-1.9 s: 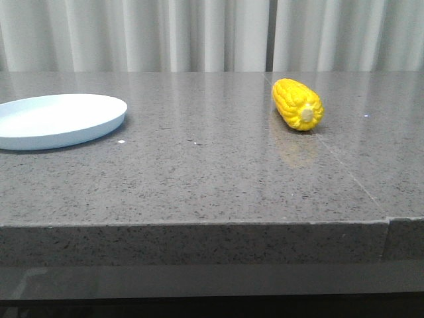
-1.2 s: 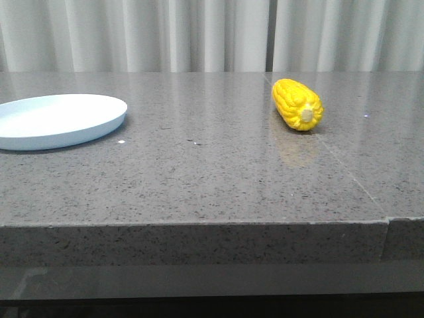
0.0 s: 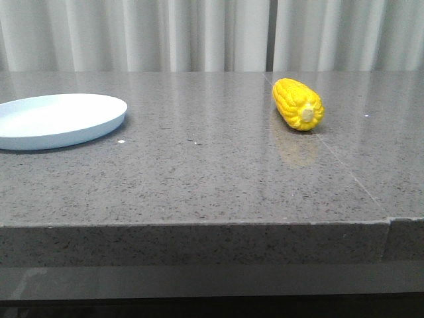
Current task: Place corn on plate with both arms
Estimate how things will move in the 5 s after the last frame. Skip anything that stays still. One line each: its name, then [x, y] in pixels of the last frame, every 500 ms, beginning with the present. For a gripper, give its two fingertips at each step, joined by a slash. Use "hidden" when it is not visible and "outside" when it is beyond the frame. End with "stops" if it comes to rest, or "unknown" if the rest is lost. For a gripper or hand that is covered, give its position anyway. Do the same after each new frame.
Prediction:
light blue plate: [52, 121] [52, 121] [52, 121] [52, 121] [52, 121] [52, 121] [55, 123] [96, 100] [152, 106] [167, 122] [167, 123]
robot's left gripper: outside outside outside outside outside outside/[7, 117] outside [16, 78]/[17, 78] [105, 91]/[106, 91] [72, 49]/[102, 44] outside

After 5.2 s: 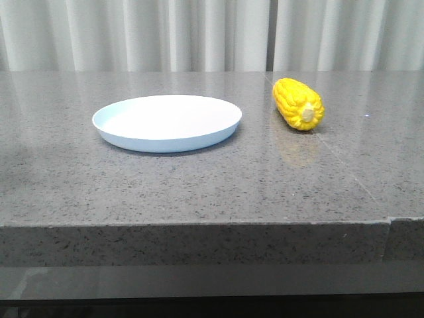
yellow corn cob: [298, 104] [298, 104] [298, 104] [298, 104] [298, 104] [298, 82] [264, 36] [181, 74] [173, 87] [164, 100] [157, 109]
robot's right gripper: outside outside outside outside [278, 76]/[319, 88] [280, 75]/[306, 83] [232, 17]/[260, 30] [162, 69]/[191, 83] [159, 88]/[194, 105] [163, 19]/[209, 42] outside

